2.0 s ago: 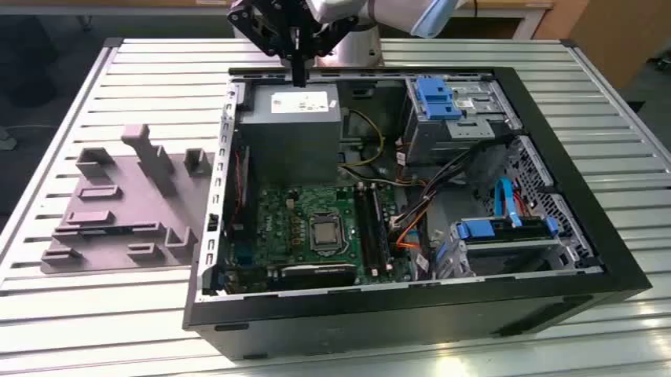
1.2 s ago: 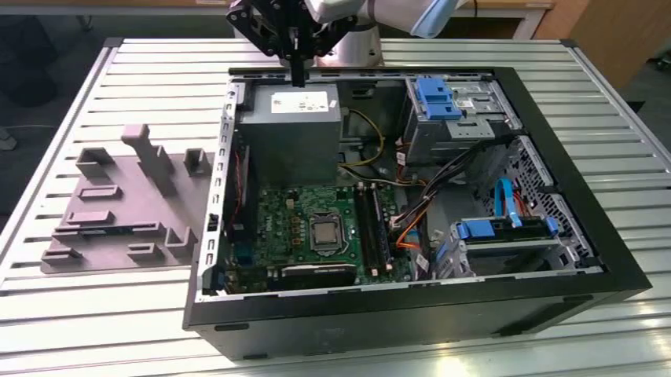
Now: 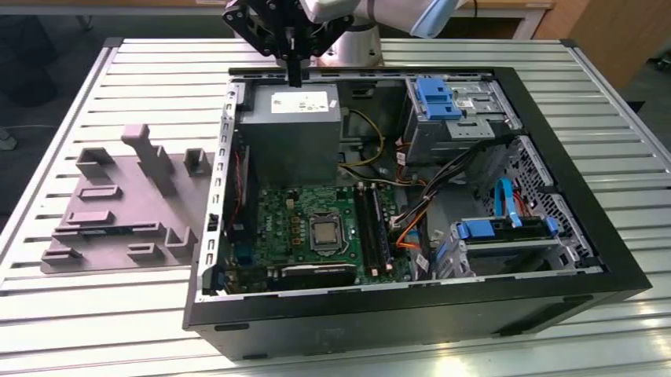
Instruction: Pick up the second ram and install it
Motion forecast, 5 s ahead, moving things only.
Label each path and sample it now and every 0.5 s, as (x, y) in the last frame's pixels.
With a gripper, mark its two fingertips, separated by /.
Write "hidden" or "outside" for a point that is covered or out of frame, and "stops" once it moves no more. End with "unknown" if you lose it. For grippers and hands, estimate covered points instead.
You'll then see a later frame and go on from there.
gripper: (296, 97)/(296, 97) (296, 97)/(295, 97) (295, 97)/(294, 97) (294, 97)/(294, 97) (294, 97)/(293, 97) (289, 98)/(289, 98) (286, 98)/(285, 98) (283, 98)/(283, 98) (280, 99)/(280, 99) stops

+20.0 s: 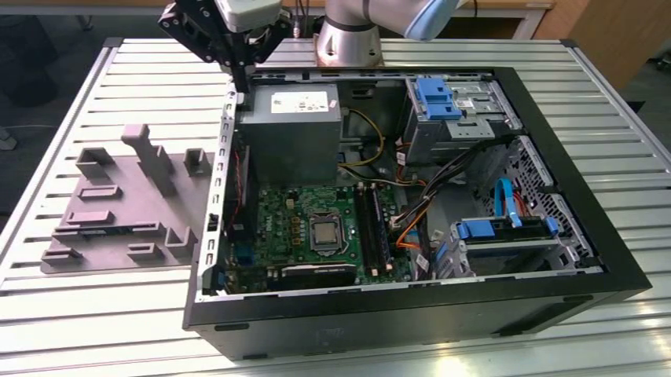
gripper: (246, 104)/(246, 104) (244, 104)/(244, 104) (243, 104)/(242, 104) (241, 104)/(240, 104) (239, 104)/(238, 104) (237, 105)/(236, 105) (234, 105)/(234, 105) (232, 105)/(231, 105) (229, 105)/(229, 105) stops

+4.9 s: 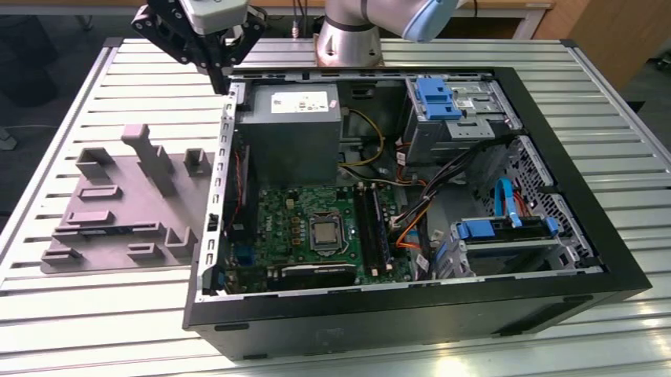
gripper: (226, 106)/(225, 106) (224, 106)/(224, 106) (223, 106)/(222, 106) (222, 106)/(221, 106) (220, 106)/(220, 106) (219, 106)/(218, 106) (217, 107)/(217, 107) (216, 107)/(215, 107) (215, 107)/(214, 107) stops

